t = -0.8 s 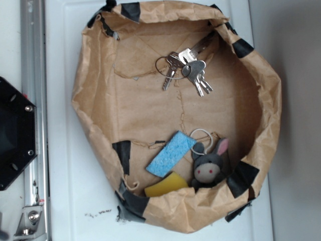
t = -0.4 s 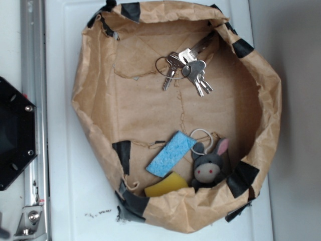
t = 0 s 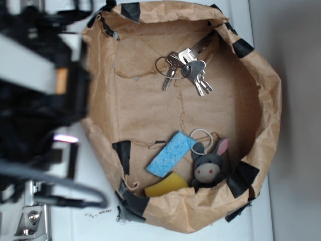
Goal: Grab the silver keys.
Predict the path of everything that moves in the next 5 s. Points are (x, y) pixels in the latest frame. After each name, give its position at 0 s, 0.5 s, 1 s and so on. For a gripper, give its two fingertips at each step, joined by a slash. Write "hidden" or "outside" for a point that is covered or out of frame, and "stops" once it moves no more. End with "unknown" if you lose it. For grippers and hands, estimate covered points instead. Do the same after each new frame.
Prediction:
black gripper: (75, 50)/(70, 123) (108, 48)/(100, 113) (140, 45)/(129, 103) (159, 47)/(149, 101) (177, 49)/(169, 99) (176, 51)/(170, 97) (163, 51)/(157, 96) (150, 52)/(144, 94) (144, 51)/(139, 93) (154, 48)/(147, 91) (166, 46)/(156, 90)

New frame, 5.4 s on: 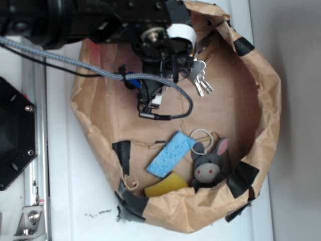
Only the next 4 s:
silver keys: (188, 66) (188, 66) (188, 67) (190, 68) (194, 71) (195, 73) hidden hidden hidden
black gripper: (176, 44)/(164, 89) (178, 51)/(167, 95) (175, 58)/(165, 99) (178, 63)/(171, 100) (184, 64)/(181, 97) (183, 75)/(182, 82) (186, 68)/(184, 75) (192, 62)/(189, 70) (196, 59)/(193, 68)

